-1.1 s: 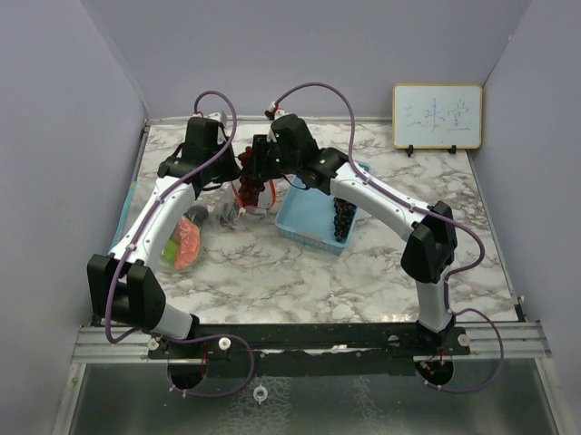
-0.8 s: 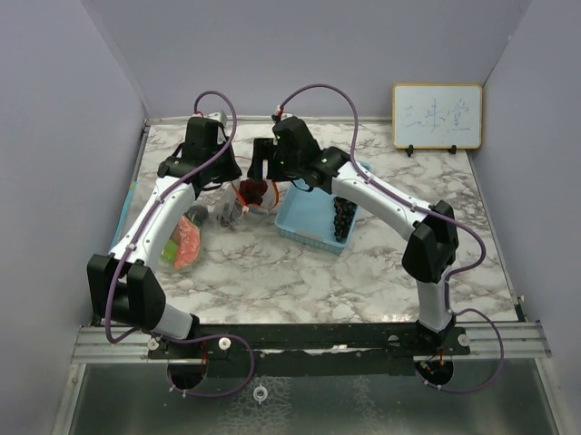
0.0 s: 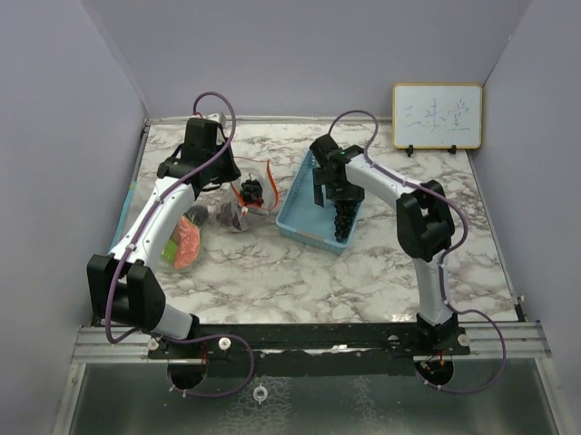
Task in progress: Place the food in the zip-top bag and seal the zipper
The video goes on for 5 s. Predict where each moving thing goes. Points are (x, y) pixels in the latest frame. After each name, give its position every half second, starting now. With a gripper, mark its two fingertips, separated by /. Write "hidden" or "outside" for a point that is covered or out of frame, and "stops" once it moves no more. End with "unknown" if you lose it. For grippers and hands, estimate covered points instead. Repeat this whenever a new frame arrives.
red grape bunch: (251, 194) (251, 194) (251, 195) (251, 200) (247, 208) (246, 209) (251, 212) (252, 212) (255, 210) (258, 204) (257, 205)
black grape bunch: (343, 217) (341, 219) (302, 171) (252, 173) (252, 188) (253, 194) (257, 205) (258, 206) (261, 204) stops
clear zip-top bag with orange zipper: (246, 196) (246, 196) (246, 196) (247, 198) (247, 199) (248, 199) (254, 199) (256, 199) (260, 196) (263, 190) (263, 190)
robot's left gripper: (239, 173)/(239, 173) (237, 172)/(237, 172) (238, 175)/(238, 175) (239, 178)/(240, 178) (238, 175)/(238, 175) (246, 171)/(246, 171) (257, 171)/(258, 171) (263, 169)/(263, 169) (230, 172)/(252, 170) (215, 165)/(232, 173) (231, 185)/(252, 201)
robot's right gripper: (325, 204)/(354, 202) (342, 212)/(344, 212) (302, 156)/(304, 156) (254, 163)/(255, 162) (239, 191)/(257, 182) (259, 200)/(271, 180) (259, 227)/(262, 206) (260, 222)/(260, 220) (262, 204)/(262, 203) (265, 190)/(266, 189) (258, 189)/(258, 188)

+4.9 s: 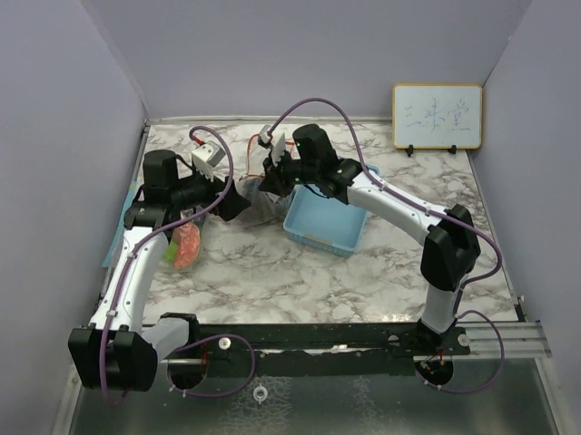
red grape bunch: (257, 205) (255, 206) (254, 206) (254, 206) (255, 207) (255, 207) (255, 207) (254, 207) (249, 201) (244, 200) (241, 200)
robot's left gripper: (230, 186)/(251, 202) (226, 174)/(248, 188) (237, 173)/(246, 180) (242, 179)/(242, 179) (238, 187)/(239, 187) (239, 189)/(239, 189) (239, 189)/(239, 189) (233, 186)/(233, 186) (212, 175)/(213, 175) (202, 166)/(211, 168) (176, 169)/(210, 161)
robot's right gripper: (258, 188)/(259, 187) (256, 192)/(256, 191) (255, 193)/(255, 192) (256, 188)/(261, 179) (244, 182)/(247, 153) (239, 197)/(236, 177) (235, 186)/(235, 184) (241, 177)/(241, 175) (282, 156)/(282, 155) (303, 149)/(313, 135) (300, 138)/(323, 121)

